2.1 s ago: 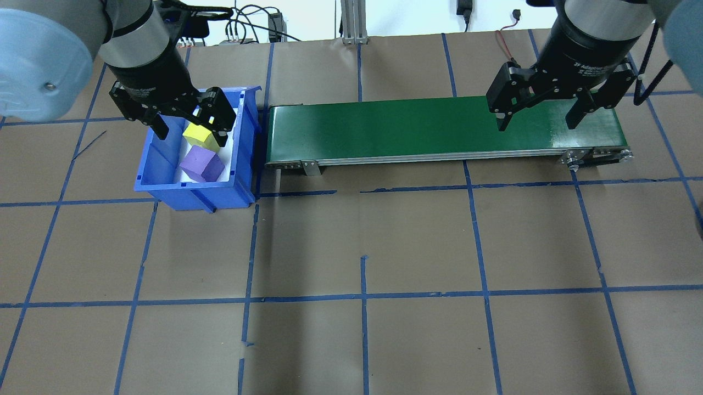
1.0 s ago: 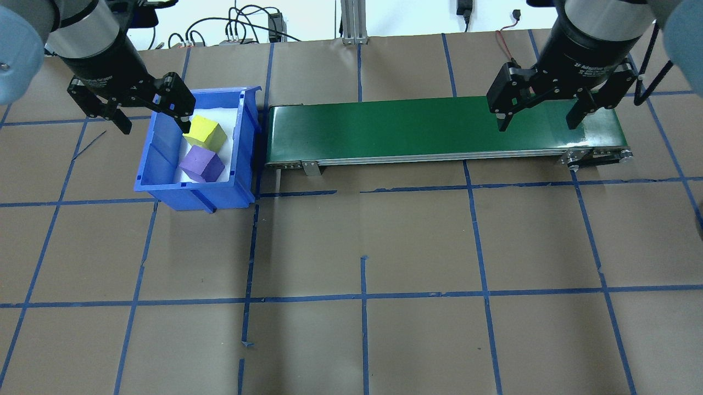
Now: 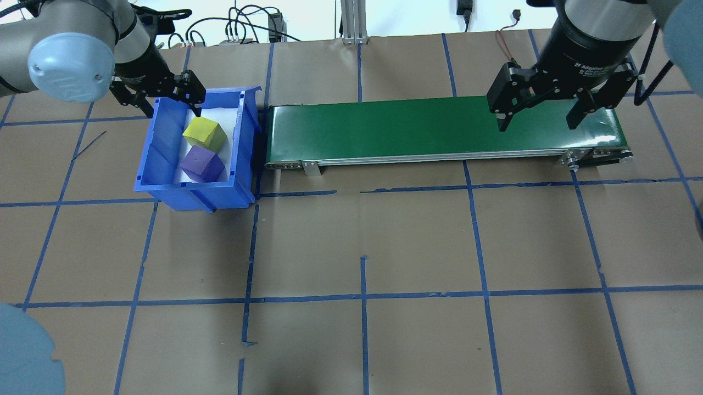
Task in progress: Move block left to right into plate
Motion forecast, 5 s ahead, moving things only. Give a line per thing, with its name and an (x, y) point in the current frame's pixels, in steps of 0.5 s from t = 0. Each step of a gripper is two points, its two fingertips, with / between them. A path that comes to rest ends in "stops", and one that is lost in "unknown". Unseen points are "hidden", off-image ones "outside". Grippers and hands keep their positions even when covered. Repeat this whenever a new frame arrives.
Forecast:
yellow block: (204, 134) (204, 134) (204, 134) (204, 134) (204, 134) (204, 134) (203, 131) (196, 119) (188, 101) (202, 82) (250, 92)
robot's left gripper: (153, 114)/(198, 113) (167, 113)/(207, 113) (180, 111)/(216, 118) (183, 115)/(215, 130) (188, 128)/(217, 143) (192, 133)/(218, 147) (198, 123)/(209, 129) (192, 107)/(203, 113) (176, 87)/(189, 94) (191, 64)/(205, 70) (254, 72)/(268, 76)

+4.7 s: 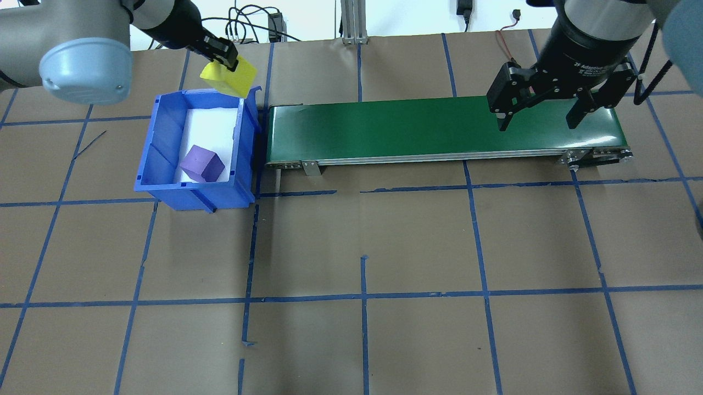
yellow block: (228, 76) (262, 102) (280, 117) (280, 120) (280, 118) (290, 119) (307, 121) (322, 120) (336, 119) (350, 119) (364, 118)
robot's left gripper: (218, 60)/(232, 66) (264, 85)/(278, 90) (272, 105)/(286, 109) (272, 106)/(286, 110) (260, 100)/(295, 111) (258, 94)/(295, 105) (241, 76)/(282, 88) (165, 71)/(210, 82) (151, 112)/(189, 126) (170, 129)/(204, 143) (181, 137)/(211, 154)

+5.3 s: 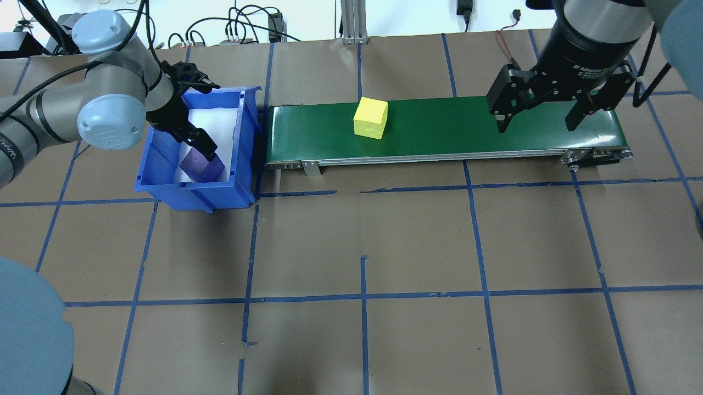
yellow block: (371, 117) (385, 117) (400, 116) (415, 115) (430, 115) (445, 114) (459, 114) (474, 113) (491, 112) (506, 112) (523, 111)
purple block: (202, 165) (202, 165) (202, 164) (195, 133) (197, 77) (255, 105) (285, 132) (301, 137) (317, 135) (332, 134) (348, 134)
robot's left gripper: (183, 141)/(212, 158) (188, 155)/(216, 172) (202, 165)/(212, 172) (186, 124)/(197, 131) (191, 68)/(205, 76) (250, 96)/(264, 101) (268, 121)/(303, 133) (253, 108)/(290, 123) (209, 110)/(253, 129) (187, 122)/(235, 142) (187, 121)/(236, 139)
robot's right gripper: (501, 128)/(566, 126) (501, 128)/(565, 127) (501, 128)/(565, 127) (500, 128)/(565, 127) (504, 123)/(569, 122) (570, 99)/(633, 104) (579, 77)/(630, 83) (557, 73)/(599, 83) (548, 76)/(585, 89) (538, 82)/(572, 97) (529, 82)/(561, 97)

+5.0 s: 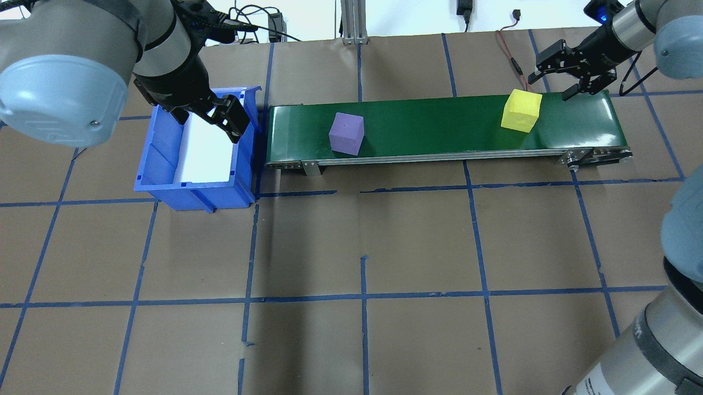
yellow block: (522, 111) (540, 111) (559, 112) (582, 114) (647, 113) hidden hidden hidden hidden hidden hidden
purple block: (347, 134) (363, 132) (379, 131) (393, 131) (410, 131) (425, 130) (441, 129) (456, 128) (472, 127) (487, 126) (503, 126)
robot's left gripper: (187, 122)/(236, 139) (171, 131)/(227, 143) (156, 151)/(213, 162) (172, 151)/(226, 158) (162, 147)/(217, 155) (162, 145)/(217, 154) (162, 137)/(217, 146) (164, 135)/(219, 144) (175, 138)/(229, 145) stops
robot's right gripper: (529, 82)/(561, 97) (529, 89)/(556, 102) (547, 105)/(560, 110) (574, 109)/(585, 110) (636, 106)/(649, 108) outside outside outside outside outside (636, 131)/(668, 138)

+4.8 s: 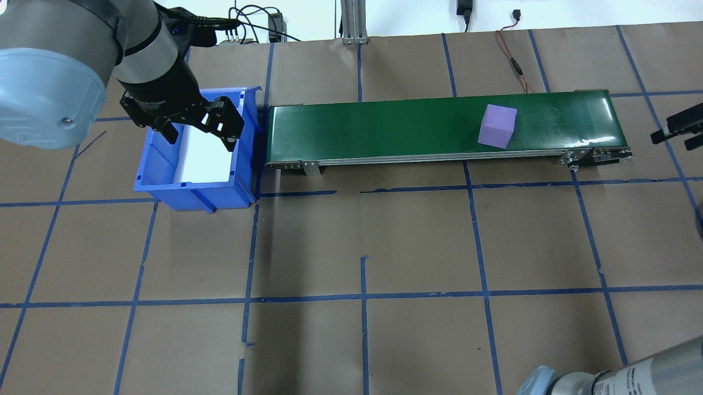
purple block: (498, 126) (514, 125) (530, 124) (546, 123) (562, 122) (593, 125) hidden hidden hidden hidden hidden
robot's right gripper: (658, 142)/(690, 149) (602, 114)/(636, 123) (562, 103)/(596, 115) (548, 101)/(581, 116) (545, 106)/(572, 118) (569, 121)/(582, 124) (655, 128)/(671, 128) outside outside outside outside

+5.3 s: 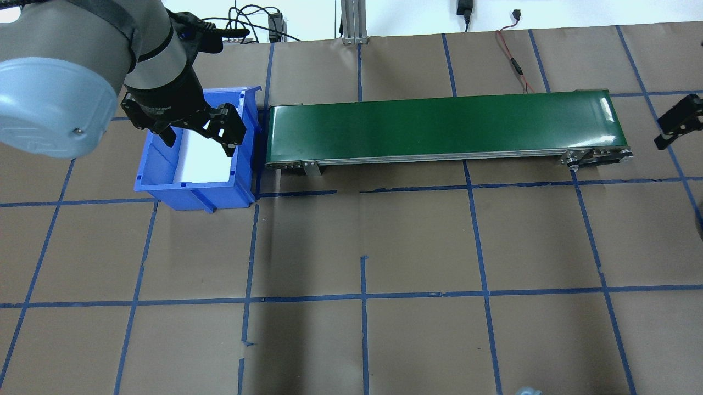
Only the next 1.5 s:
robot's right gripper: (664, 147)/outside (560, 134)/(619, 133) (463, 139)/(527, 137) (487, 121)/(550, 118)

